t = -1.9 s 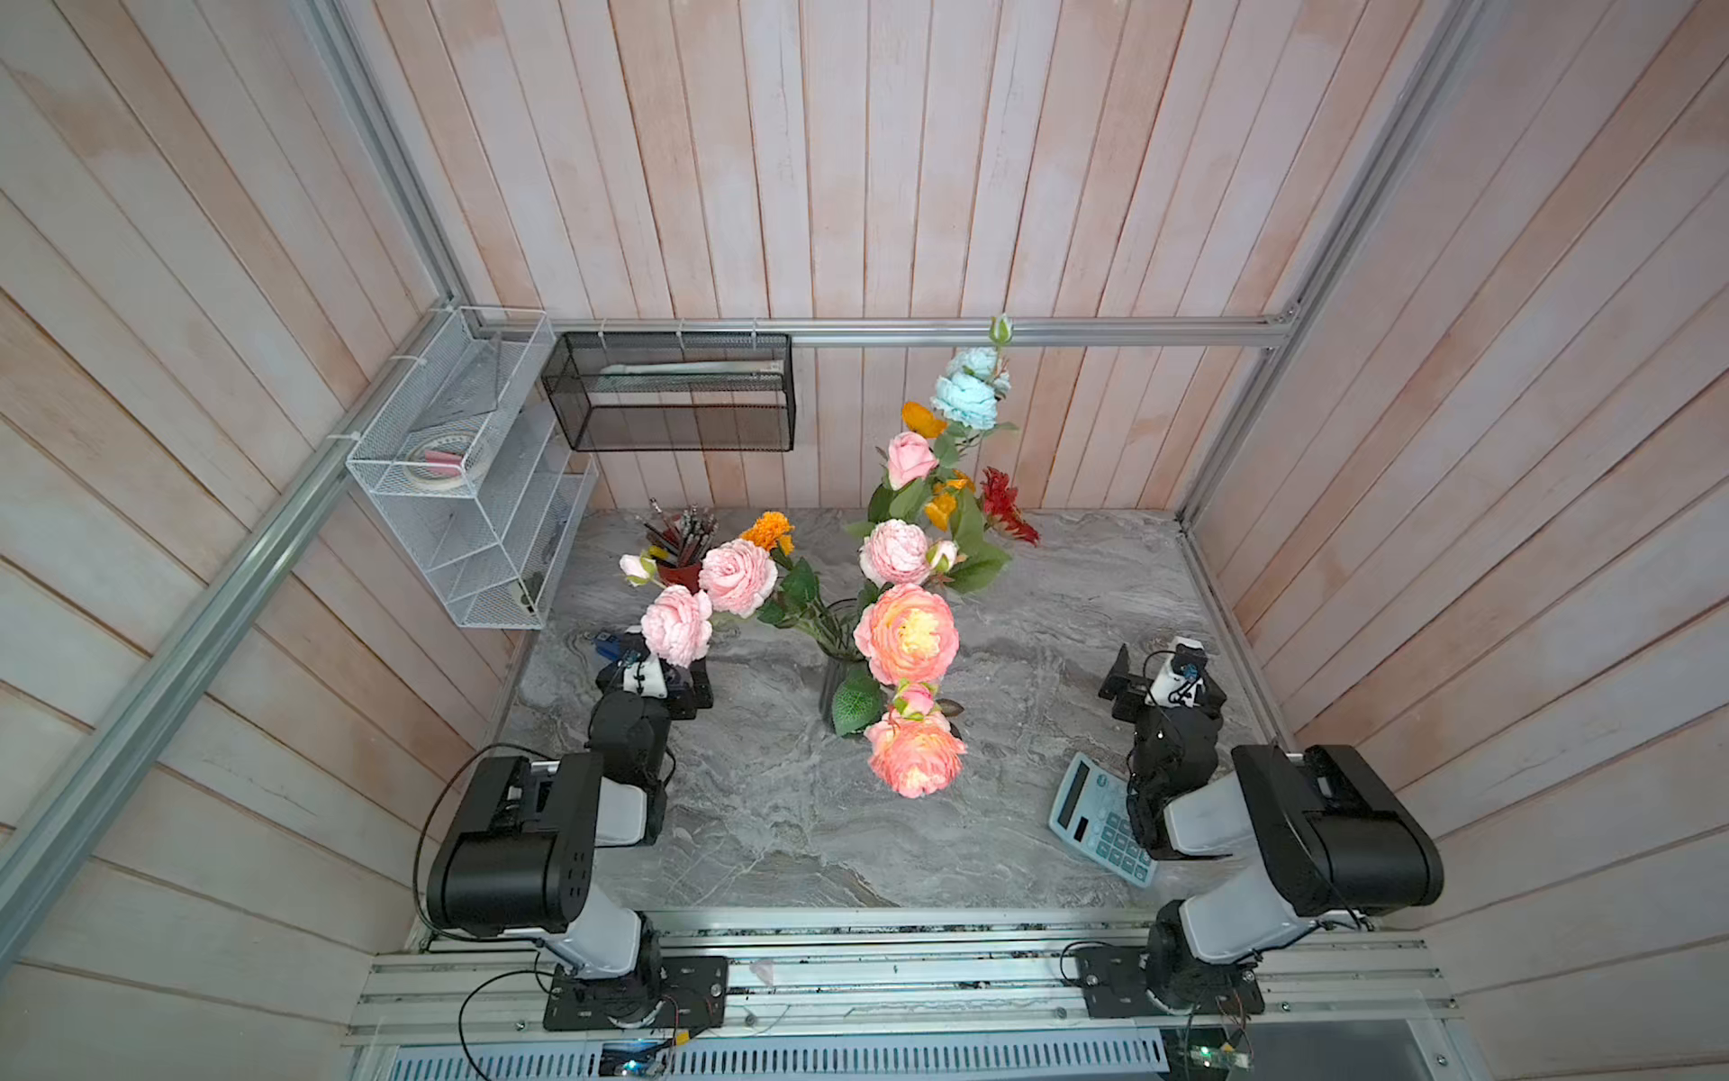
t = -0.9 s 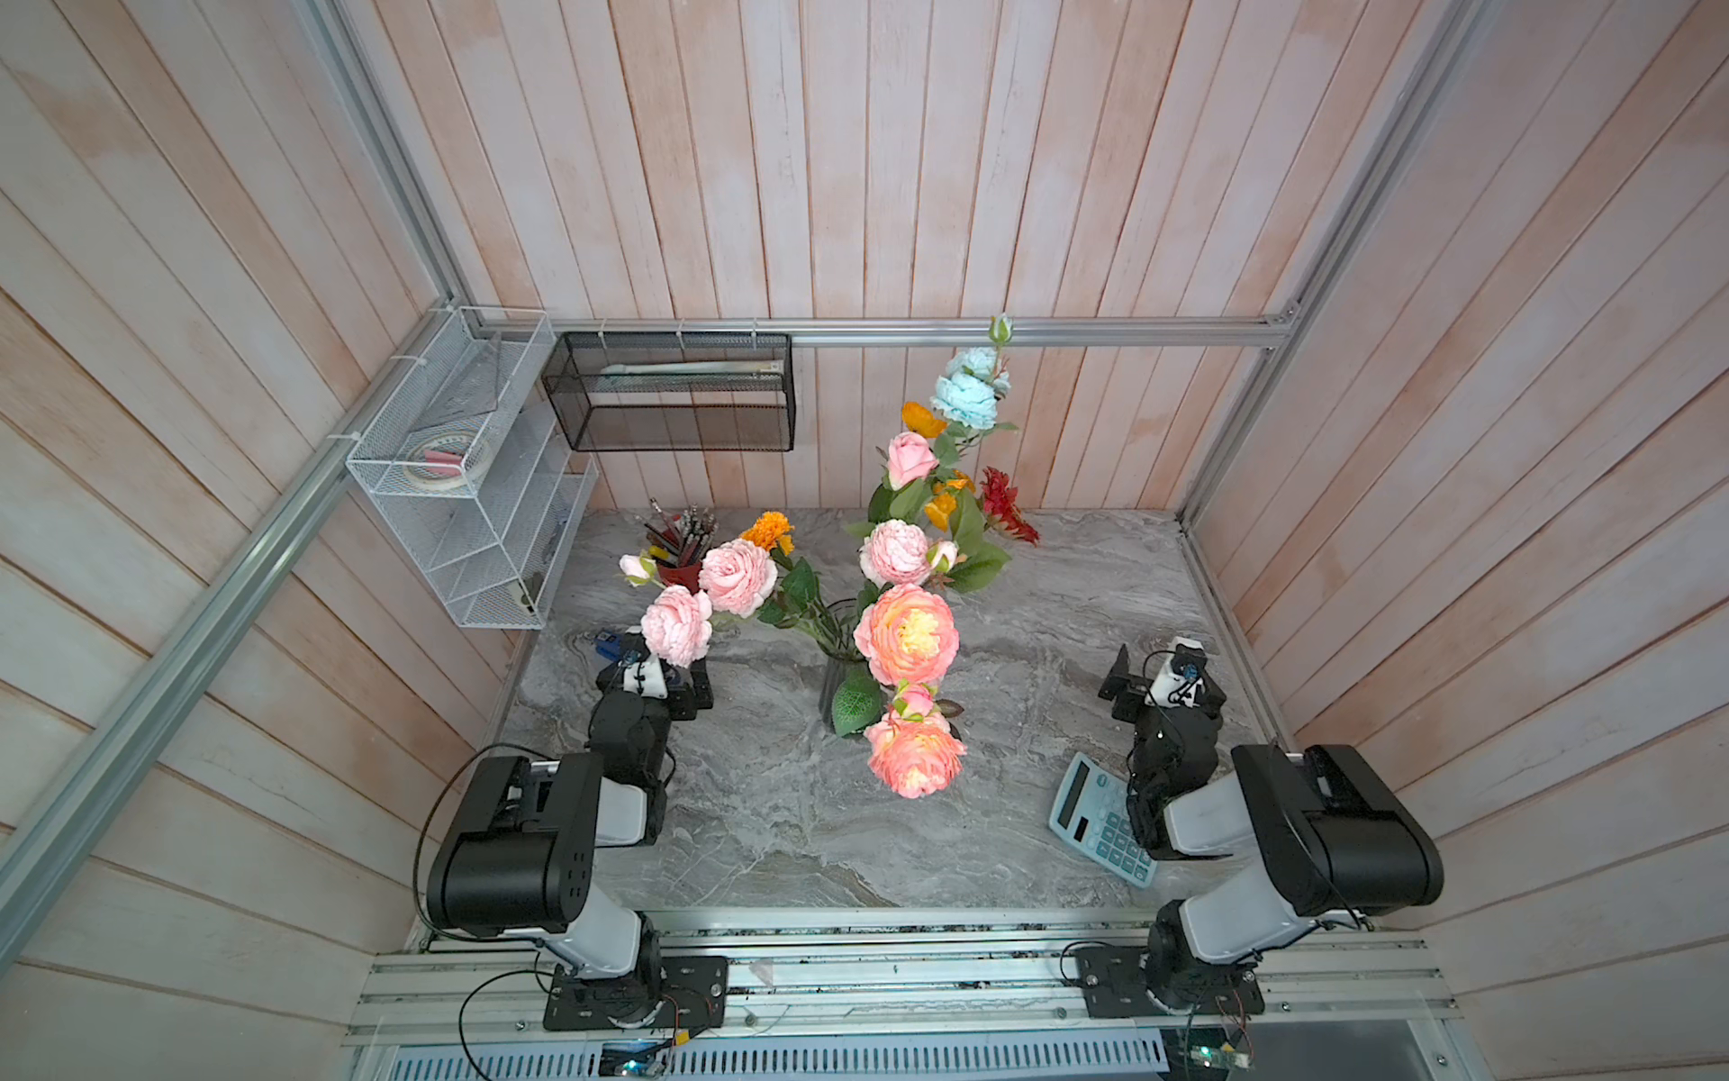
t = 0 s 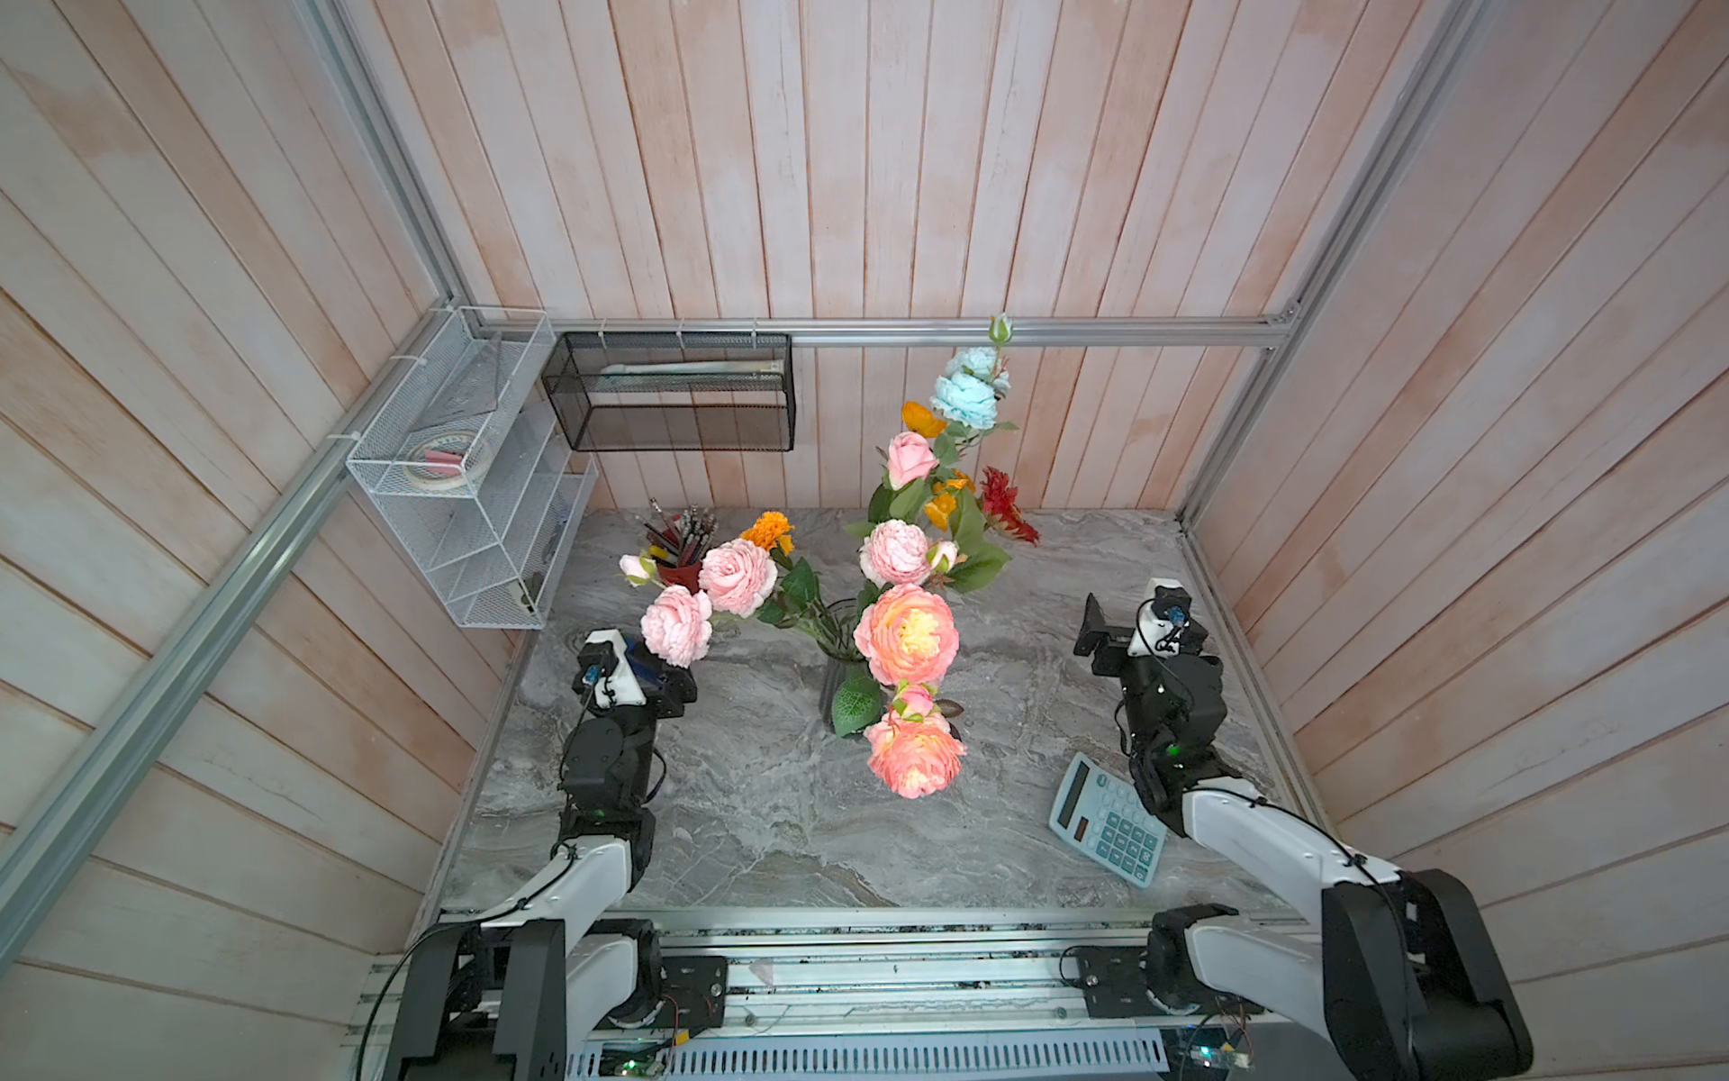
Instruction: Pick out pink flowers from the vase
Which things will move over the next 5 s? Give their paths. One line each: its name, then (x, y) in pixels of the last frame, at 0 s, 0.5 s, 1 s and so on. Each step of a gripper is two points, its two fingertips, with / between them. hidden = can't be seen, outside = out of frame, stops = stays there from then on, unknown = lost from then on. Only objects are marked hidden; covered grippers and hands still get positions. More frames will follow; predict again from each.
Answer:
pale pink rose stem: (735, 597) (735, 597) (735, 597) (736, 598) (743, 593) (754, 556) (752, 505) (747, 477) (638, 462) (551, 484) (681, 622)
coral pink peony stem: (902, 692) (902, 692) (902, 692) (902, 692) (902, 689) (907, 670) (940, 647) (964, 653) stops
light pink peony stem: (900, 576) (900, 576) (900, 576) (900, 576) (901, 575) (903, 583) (889, 621) stops
robot's left gripper: (616, 639)/(678, 633) (734, 648)/(773, 662) (782, 650)/(811, 666) (810, 626)/(831, 640) (825, 630)/(832, 635) (832, 598)/(836, 601) (826, 561)/(831, 564) (816, 535)/(821, 538) (779, 505)/(784, 508) (712, 545)/(718, 547) (773, 699)/(777, 703)
robot's right gripper: (1090, 597)/(1165, 603) (1025, 660)/(1084, 646) (983, 713)/(1033, 677) (967, 731)/(1013, 688) (970, 729)/(1018, 686) (972, 727)/(1021, 685) (976, 700)/(1030, 662) (975, 696)/(1030, 659) (975, 686)/(1029, 648) (978, 698)/(1026, 654) (967, 755)/(995, 701)

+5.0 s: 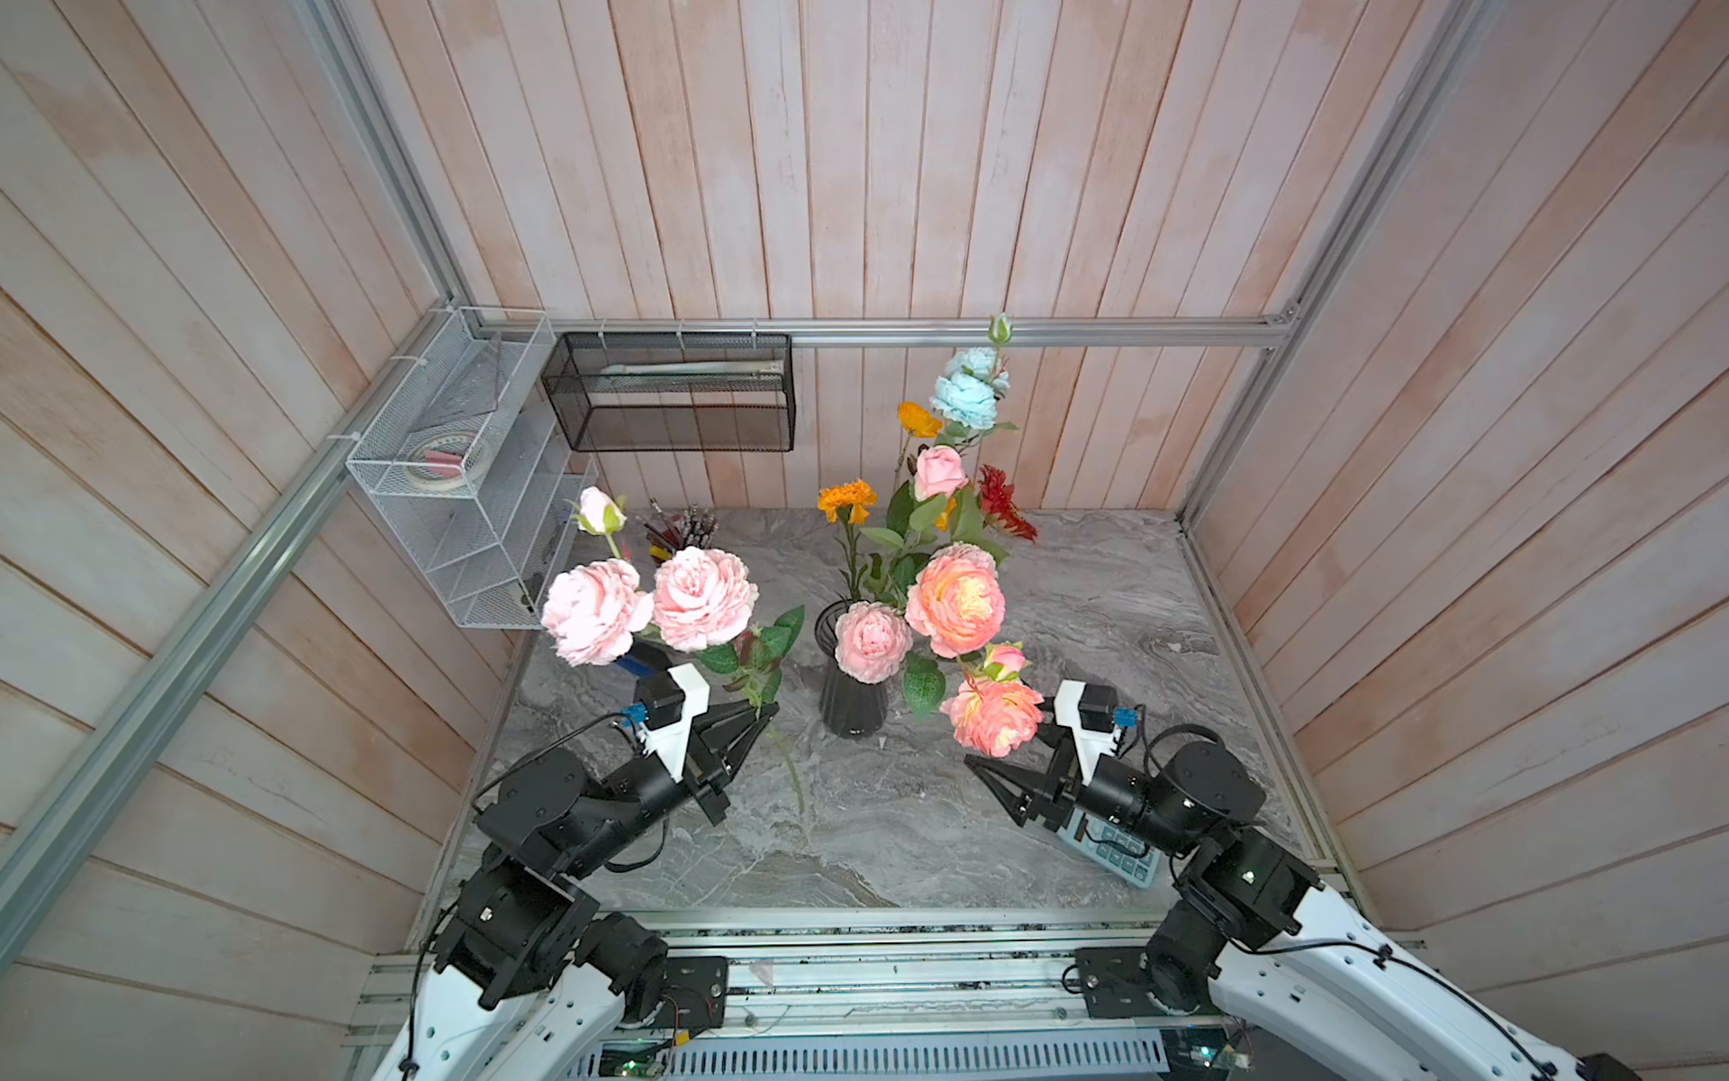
pale pink rose stem: (681, 622) (762, 654) (806, 666) (827, 665) (826, 657) (820, 686) (820, 736) (1014, 589) (1208, 502) (1185, 498) (1111, 500)
robot's left gripper: (773, 699)/(777, 703) (827, 739)/(830, 745) (874, 760)/(876, 766) (874, 753)/(877, 759) (855, 735)/(875, 781) (829, 732)/(857, 786) (823, 722)/(855, 775) (820, 719)/(853, 772) (826, 698)/(861, 745) (810, 669)/(852, 711) (795, 669)/(839, 710)
robot's right gripper: (967, 755)/(995, 701) (899, 813)/(911, 760) (860, 790)/(868, 753) (853, 781)/(855, 774) (859, 776)/(861, 771) (874, 795)/(875, 790) (887, 848)/(887, 842) (966, 758)/(968, 751) (1140, 658)/(1145, 655) (1134, 663)/(1139, 661) (1085, 606)/(1090, 606)

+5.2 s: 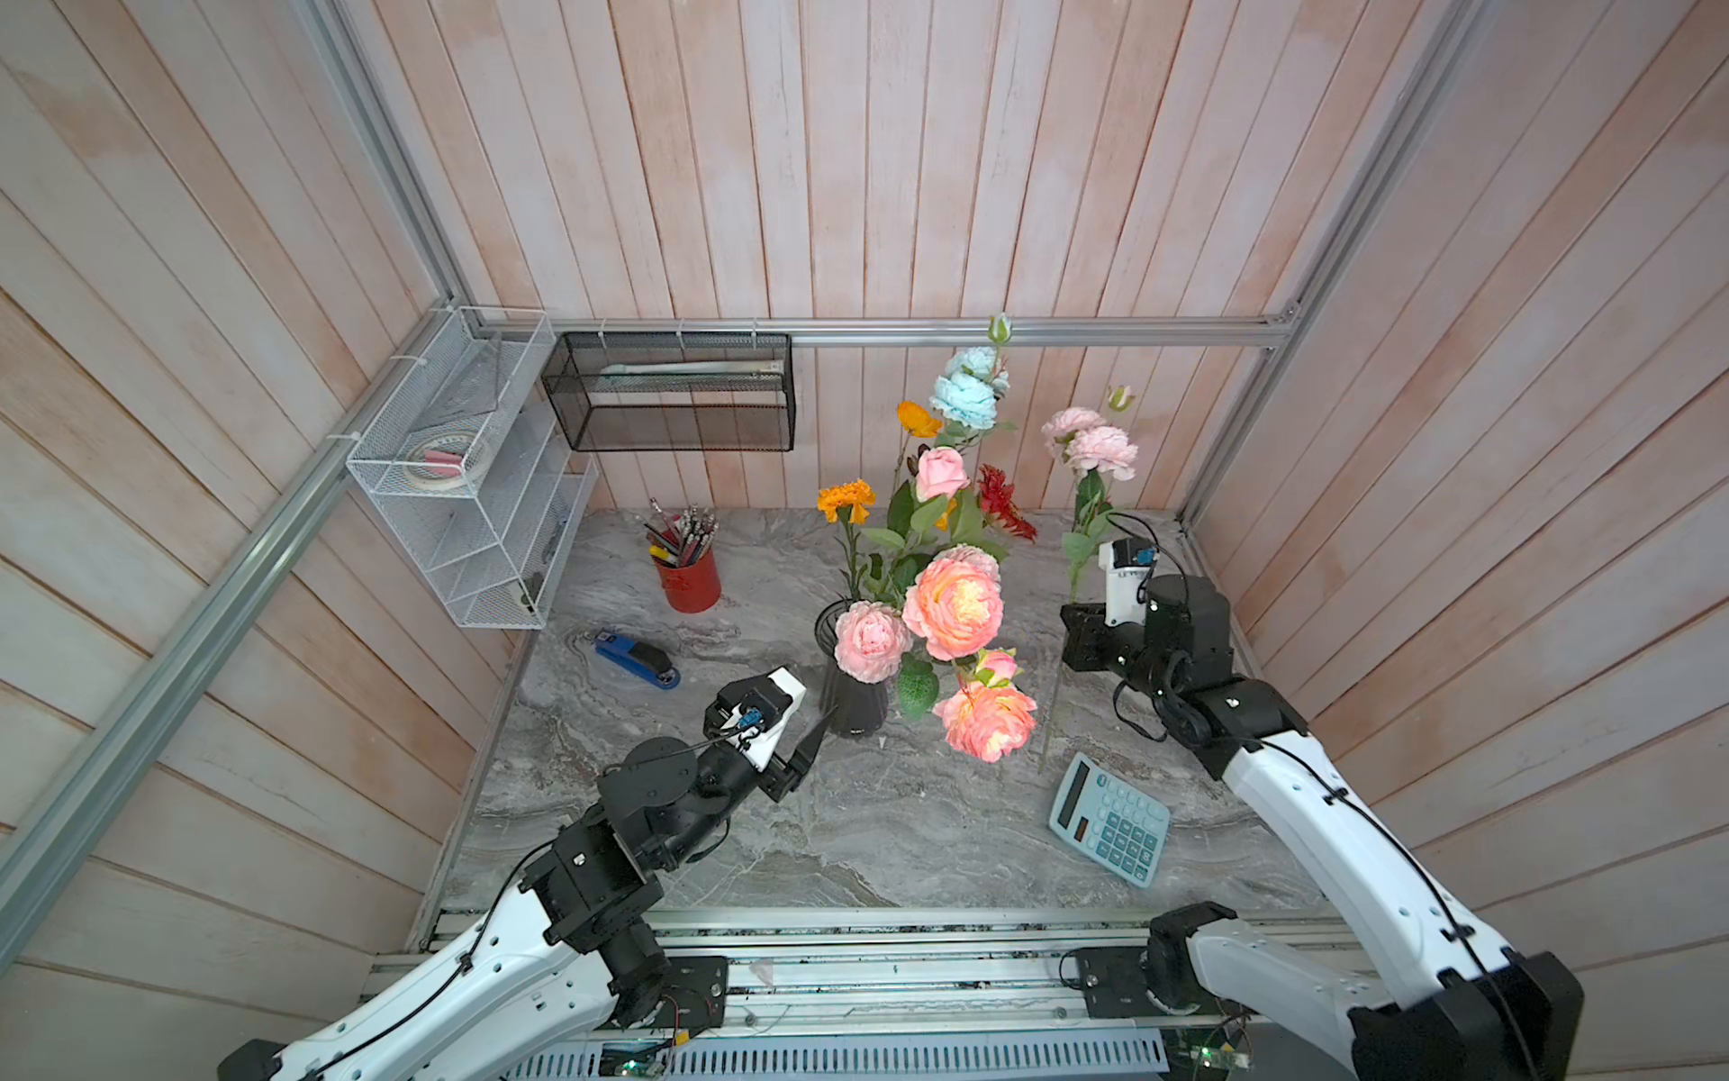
pale pink rose stem: (1086, 500) (1030, 566) (1026, 604) (1026, 619) stops
coral pink peony stem: (956, 649) (959, 646) (959, 646) (959, 646) (959, 646) (959, 646) (959, 646) (965, 642) (979, 626) (949, 577) (932, 541)
robot's left gripper: (791, 669)/(835, 709) (806, 673)/(847, 710) (814, 667)/(850, 699) (821, 654)/(848, 679) (835, 646)/(856, 667) (847, 637)/(862, 654) (843, 624)/(858, 641) (852, 635)/(865, 651) (859, 629)/(871, 644) (866, 629)/(871, 636) (860, 627)/(861, 628)
robot's right gripper: (1063, 610)/(1067, 610) (1011, 652)/(1014, 653) (1018, 688)/(1021, 689) (1018, 689)/(1024, 690) (1022, 664)/(1054, 667) (1001, 685)/(1054, 669) (999, 685)/(1049, 668) (990, 693)/(1035, 665) (960, 731)/(996, 678) stops

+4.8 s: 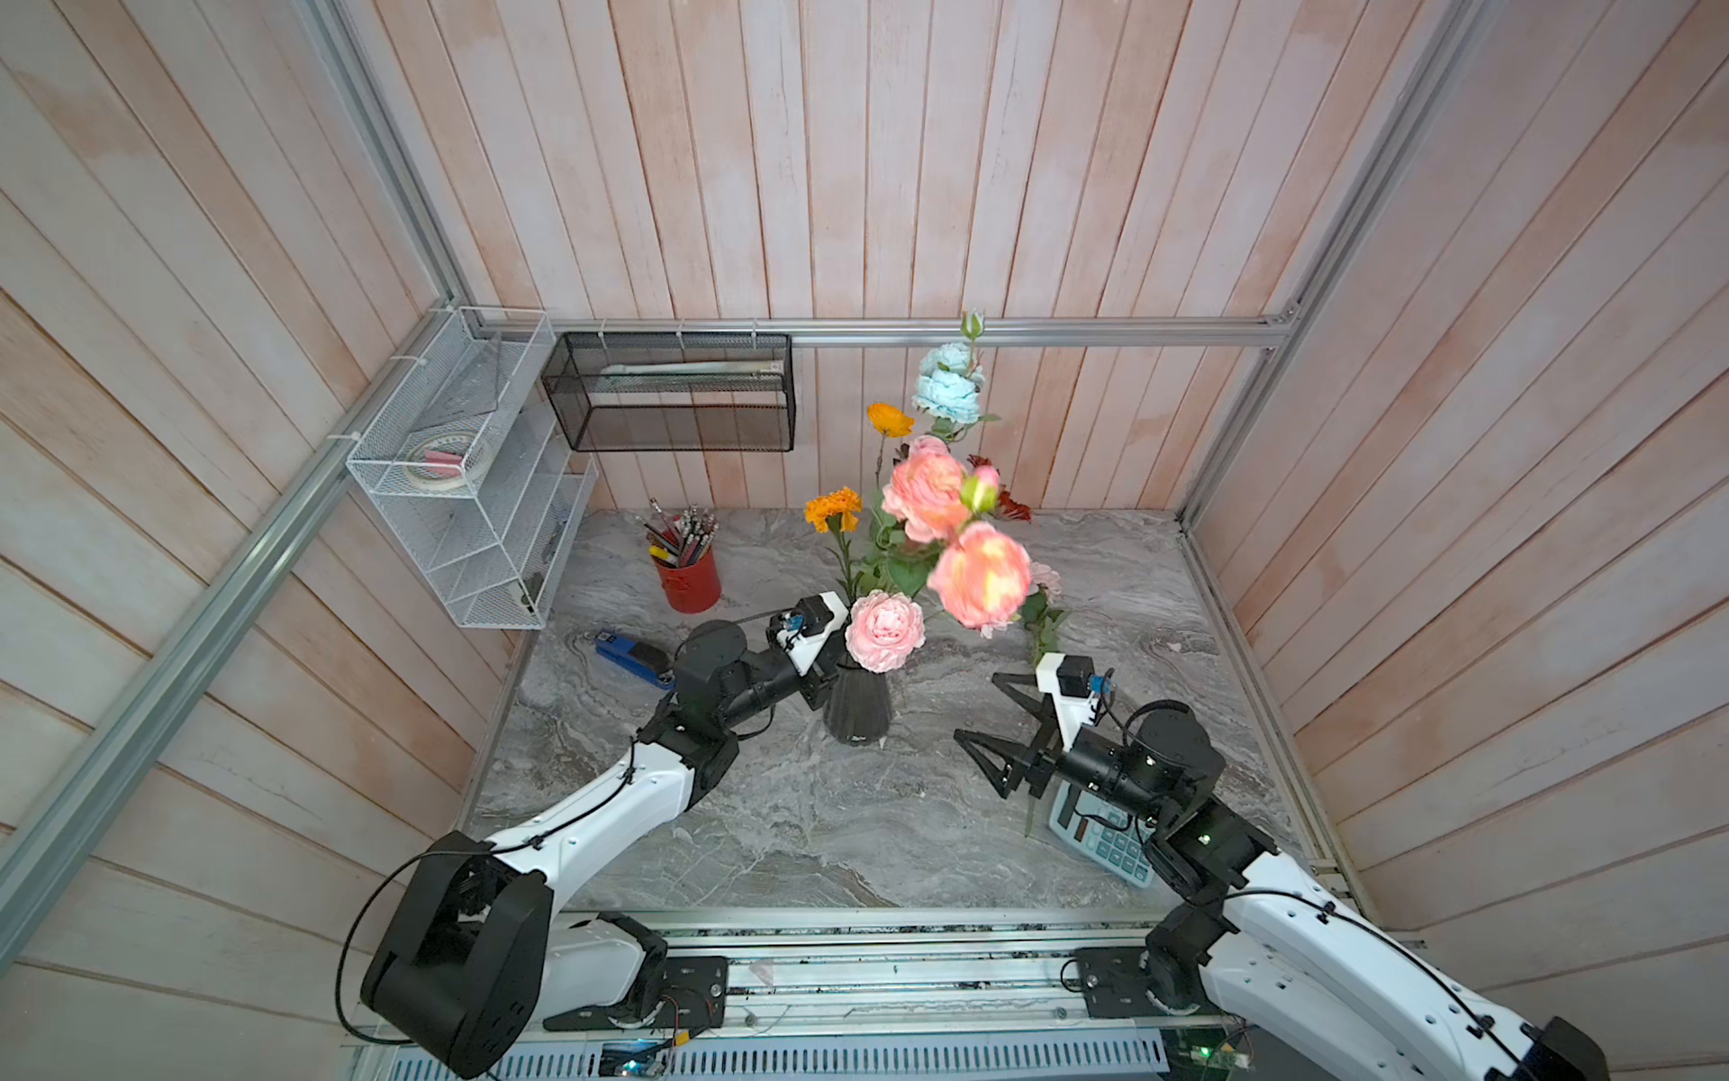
coral pink peony stem: (943, 543) (910, 538) (863, 484) (733, 421) (765, 445) (847, 553) (851, 589) (851, 589) (856, 549) (920, 510) (1057, 459)
robot's left gripper: (865, 626)/(866, 627) (850, 616)/(852, 617) (836, 555)/(837, 556) (790, 529)/(792, 531) (758, 594)/(759, 595) (824, 701)/(825, 702) (841, 710)/(841, 712) (840, 708)/(841, 709) (842, 707)/(842, 708) (827, 693)/(848, 744) (832, 697)/(852, 745)
robot's right gripper: (957, 731)/(993, 679) (955, 730)/(991, 678) (948, 727)/(983, 672) (944, 719)/(978, 658) (920, 741)/(951, 670) (862, 741)/(883, 681) (837, 721)/(849, 686) (828, 728)/(835, 705) (829, 722)/(830, 717) (852, 707)/(854, 702) (939, 648)/(942, 644)

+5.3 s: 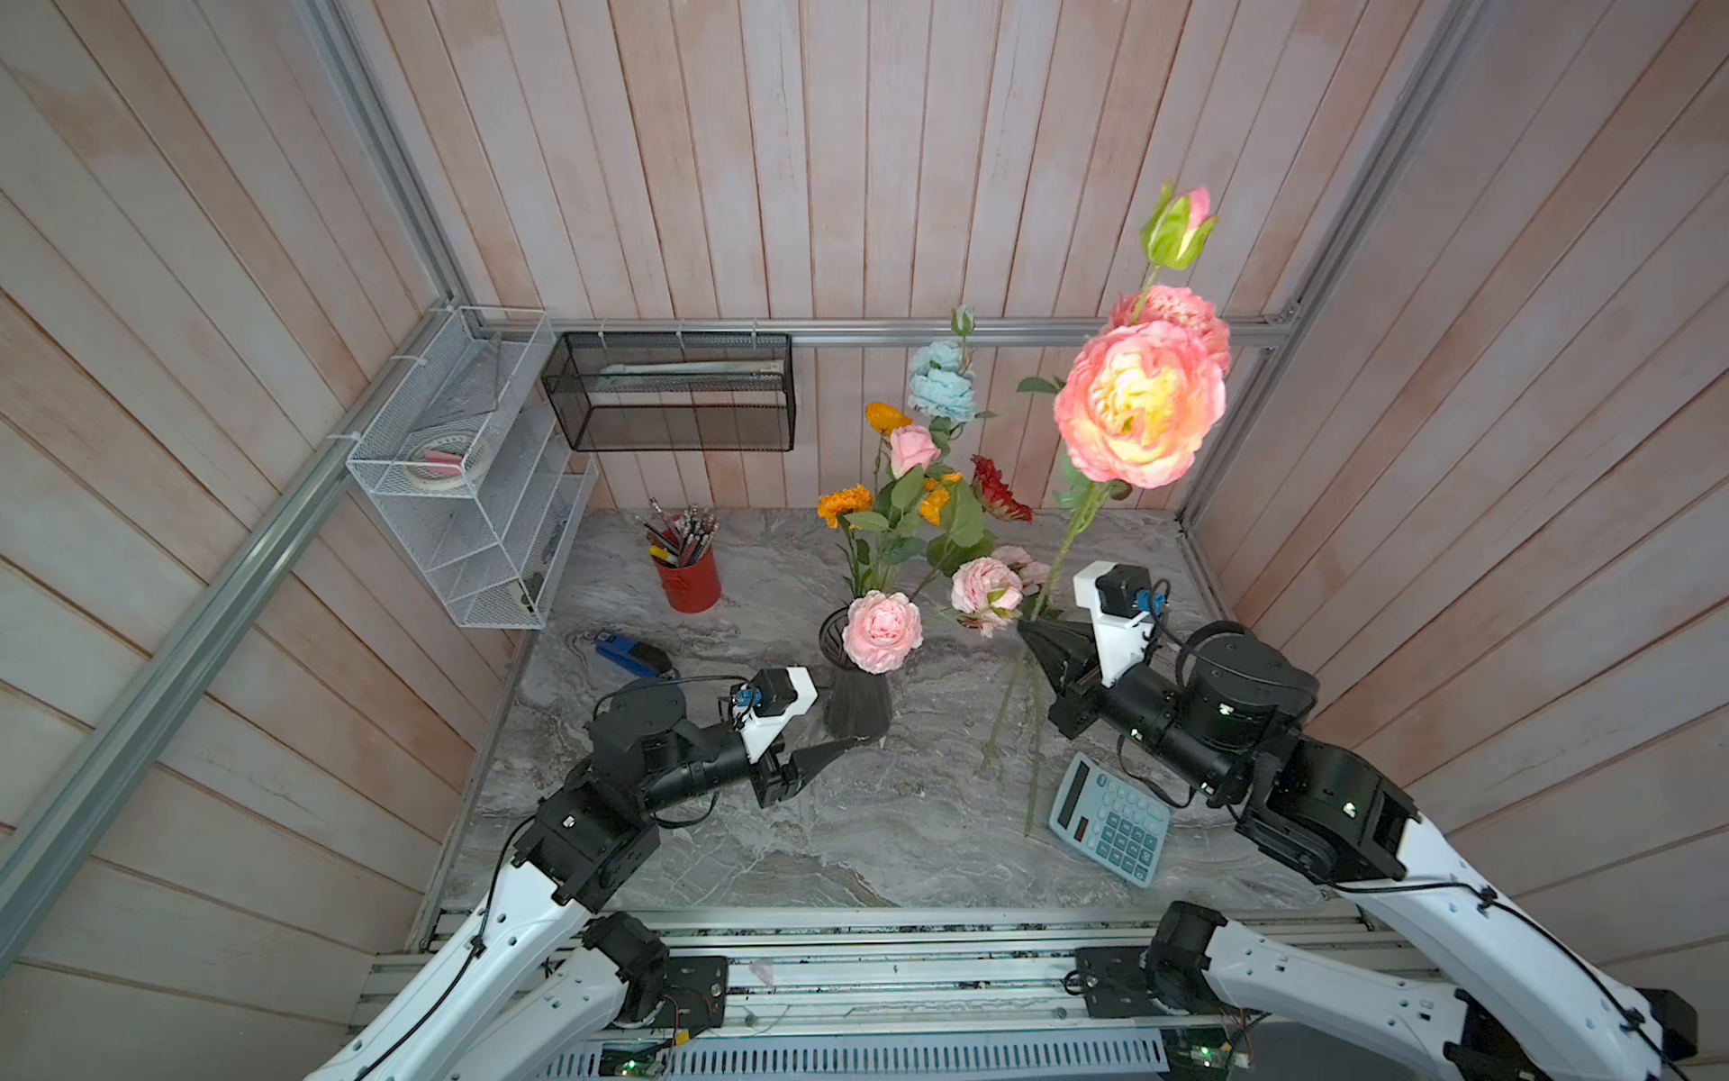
coral pink peony stem: (1127, 413) (1130, 437) (1083, 507) (1035, 565) (1011, 598) (996, 606) (983, 611) stops
robot's left gripper: (833, 694)/(854, 741) (832, 692)/(854, 738) (835, 699)/(857, 741) (841, 702)/(862, 743) (839, 701)/(861, 742) (839, 701)/(861, 742) (839, 702)/(860, 742) (847, 682)/(859, 700) (867, 657)/(878, 671) (871, 639)/(888, 662) (878, 637)/(891, 654)
robot's right gripper: (1019, 623)/(1024, 621) (1079, 621)/(1083, 620) (1059, 670)/(1063, 670) (1032, 703)/(1035, 703) (1017, 705)/(1020, 705) (1012, 705)/(1020, 705) (1008, 683)/(1019, 683) (991, 693)/(1041, 676) (963, 731)/(1000, 674) (952, 735)/(987, 677) (951, 736)/(986, 677)

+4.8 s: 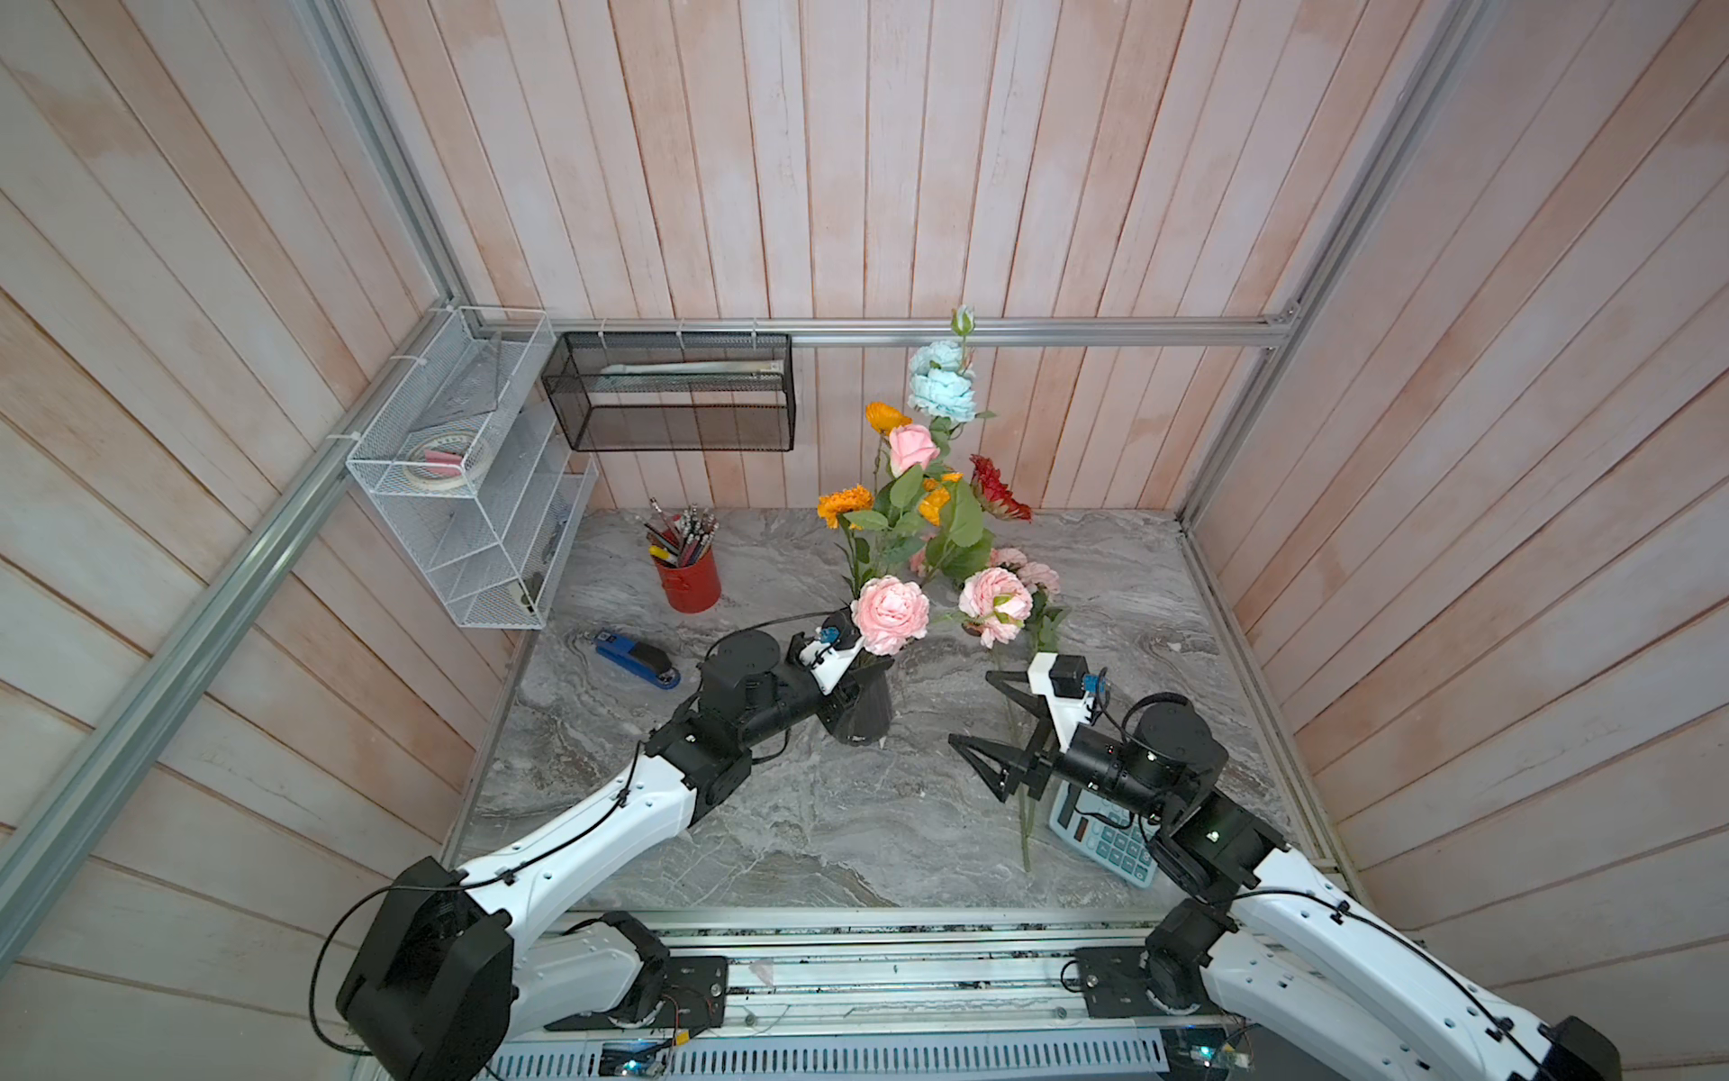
light pink peony stem: (932, 613) (929, 611) (929, 608) (924, 608) (910, 581) (888, 528) (847, 460) (857, 459) (870, 479) (877, 477) (889, 470)
robot's left gripper: (876, 642)/(891, 662) (876, 634)/(889, 651) (882, 639)/(887, 647) (877, 636)/(878, 638) (871, 604)/(872, 606) (866, 564)/(867, 565) (833, 520)/(834, 521) (845, 534)/(846, 534) (862, 572)/(863, 573) (851, 572)/(868, 589) (848, 656)/(875, 701)
robot's right gripper: (951, 736)/(986, 677) (948, 737)/(983, 679) (946, 738)/(980, 680) (944, 739)/(978, 681) (941, 714)/(975, 653) (930, 688)/(967, 624) (910, 655)/(948, 584) (886, 628)/(915, 569) (858, 626)/(870, 598) (860, 621)/(862, 616) (903, 600)/(906, 595)

